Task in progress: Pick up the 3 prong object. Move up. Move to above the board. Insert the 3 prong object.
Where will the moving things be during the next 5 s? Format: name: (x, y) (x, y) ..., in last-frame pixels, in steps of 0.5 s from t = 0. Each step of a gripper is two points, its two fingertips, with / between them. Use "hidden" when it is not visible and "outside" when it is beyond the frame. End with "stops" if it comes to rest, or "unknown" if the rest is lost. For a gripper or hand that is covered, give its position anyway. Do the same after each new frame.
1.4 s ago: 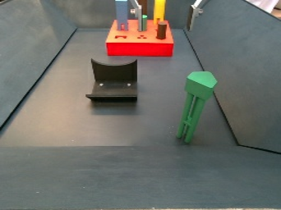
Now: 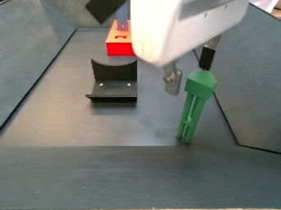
green three-prong object: (196, 103) (195, 104) (194, 104) (193, 104) (193, 88) (192, 72) (186, 55) (175, 36) (169, 23) (165, 13) (163, 6)
gripper: (174, 90)/(203, 69) (182, 100)/(205, 75) (192, 93)/(202, 81) (187, 90)/(198, 79) (189, 83)/(200, 72) (193, 58)/(205, 48) (182, 12)/(197, 7) outside outside outside outside

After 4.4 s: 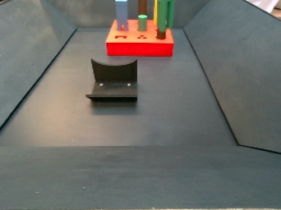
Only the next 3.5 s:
green three-prong object: (166, 14) (164, 7) (162, 2) (157, 4) (152, 6) (148, 9) (145, 13) (143, 17)

